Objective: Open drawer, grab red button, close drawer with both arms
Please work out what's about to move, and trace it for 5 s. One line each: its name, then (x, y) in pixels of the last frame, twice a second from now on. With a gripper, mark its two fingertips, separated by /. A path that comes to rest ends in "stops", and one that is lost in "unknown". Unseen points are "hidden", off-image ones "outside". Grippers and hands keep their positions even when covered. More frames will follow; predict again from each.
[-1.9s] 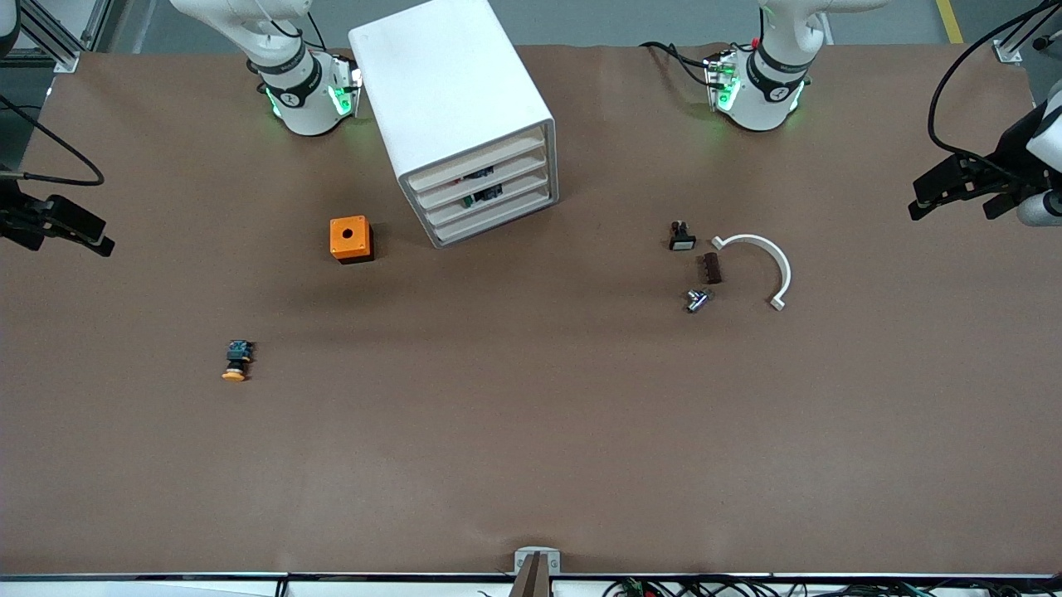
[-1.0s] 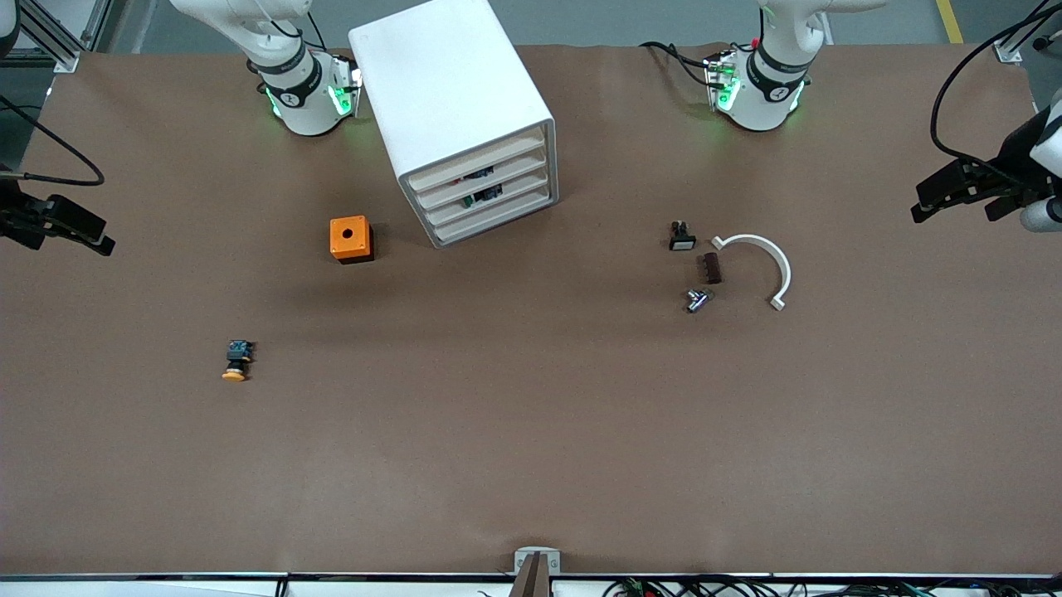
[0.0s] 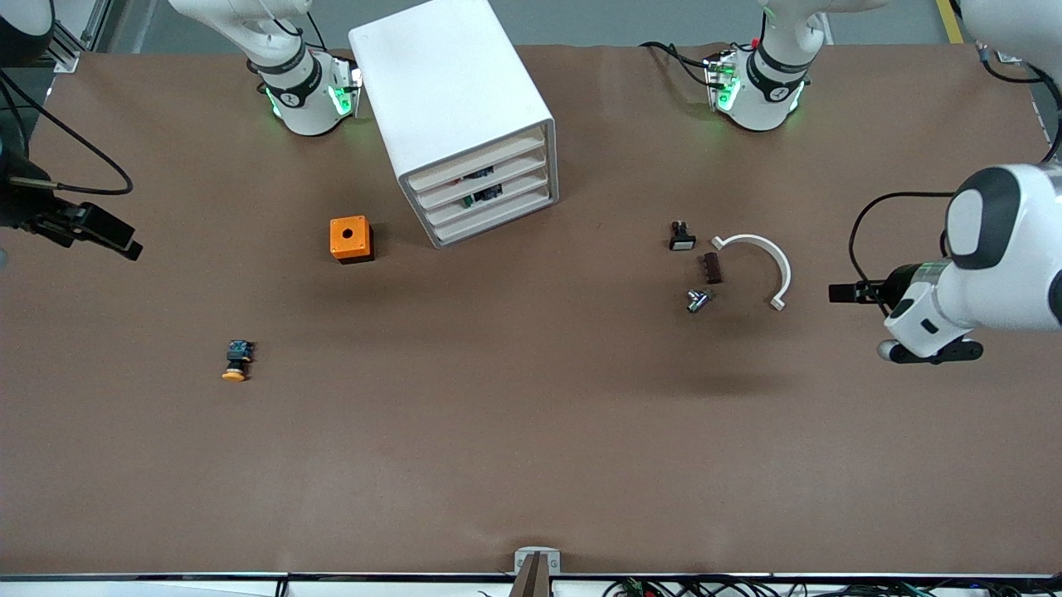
robot's left gripper: (833, 291)/(885, 288) (805, 306)/(853, 299) (775, 310)/(823, 293) (704, 287)/(741, 251) (632, 274)/(650, 228) (581, 250)/(588, 207) (549, 224)/(553, 186) (531, 197)/(533, 170) (523, 178)/(525, 155) (524, 155)/(524, 145) (524, 153)/(525, 149)
robot's right gripper: (75, 242)/(136, 254) (114, 240)/(172, 256) (148, 241)/(202, 262) (186, 237)/(235, 264) (205, 237)/(251, 267) (216, 234)/(261, 266) (241, 231)/(284, 265) (255, 227)/(296, 262) (271, 222)/(311, 259) (293, 217)/(331, 256) (315, 215)/(349, 257)

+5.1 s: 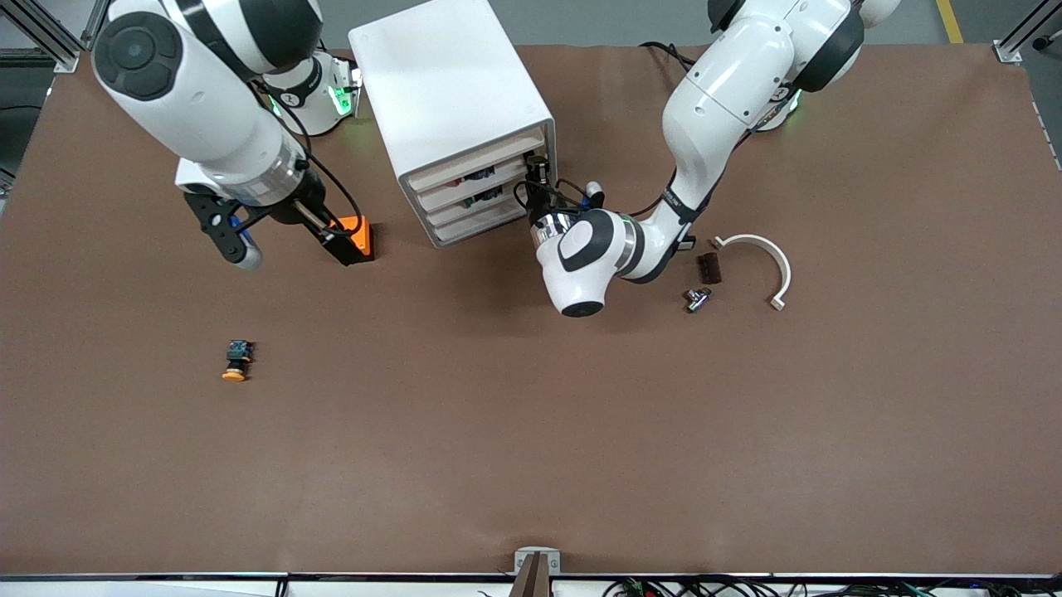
white top drawer: (456, 109) (467, 135) (476, 158) stops
red push button: (471, 169) (480, 191) (490, 214) (492, 218) (493, 221) (493, 221) (491, 221) (479, 229) (466, 236) (402, 264) (349, 293)
robot's left gripper: (525, 155)/(525, 150) (532, 176)/(532, 171) (542, 203)/(542, 197) (544, 216)/(544, 203) (540, 241)/(549, 204) (536, 257)/(556, 217) (536, 268)/(564, 228) (536, 288)/(569, 252) (532, 314)/(567, 283) (513, 300)/(554, 277) (493, 267)/(535, 247)
robot's right gripper: (324, 215)/(357, 257) (371, 210)/(401, 251) (415, 208)/(443, 248) (451, 216)/(477, 254) (469, 213)/(496, 248) (479, 207)/(505, 241) (482, 212)/(504, 239) (489, 222)/(499, 233) (459, 238)/(469, 250) (391, 270)/(405, 280) (319, 301)/(335, 307)

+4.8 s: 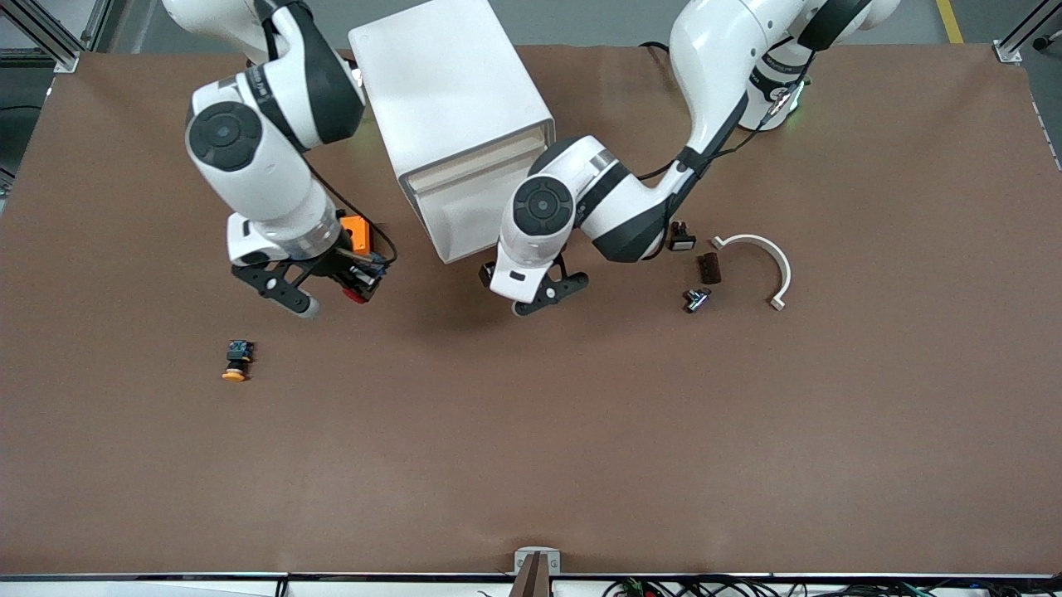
white top drawer: (480, 164) (472, 148) (465, 131) (459, 115) stops
red push button: (363, 280) (331, 307) (299, 333) (273, 356) (277, 358) stops
robot's left gripper: (497, 278)/(540, 258) (494, 265)/(536, 245) (485, 243)/(525, 224) (477, 219)/(515, 198) (470, 207)/(508, 185) (470, 206)/(508, 183) (482, 239)/(520, 213) (549, 288)/(595, 262) (679, 289)/(734, 269) (759, 258)/(822, 250) (841, 217)/(907, 216)
robot's right gripper: (353, 287)/(369, 295) (281, 319)/(298, 323) (262, 356)/(279, 359) (263, 370)/(279, 373) (267, 370)/(282, 372) (270, 369)/(284, 372) (256, 369)/(292, 374) (231, 370)/(276, 377) (202, 354)/(251, 361) (156, 320)/(210, 329) (114, 282)/(174, 291)

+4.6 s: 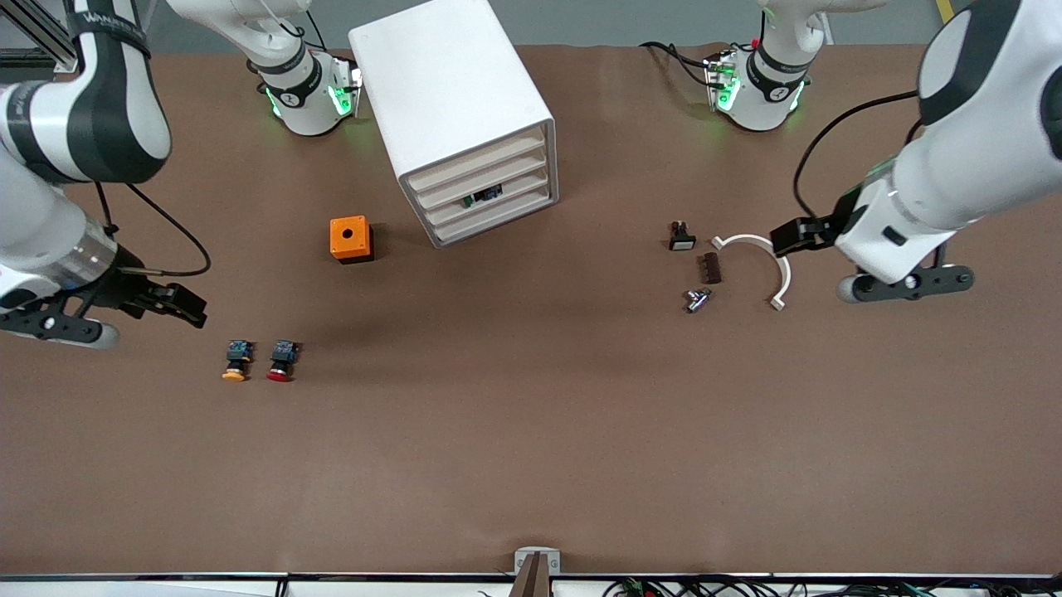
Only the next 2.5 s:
robot's left gripper: (782, 250)/(846, 243) (861, 203)/(927, 203) (883, 187)/(949, 187) stops
robot's right gripper: (143, 313)/(199, 321) (104, 273)/(166, 283) (82, 256)/(147, 267) (74, 247)/(139, 257) stops

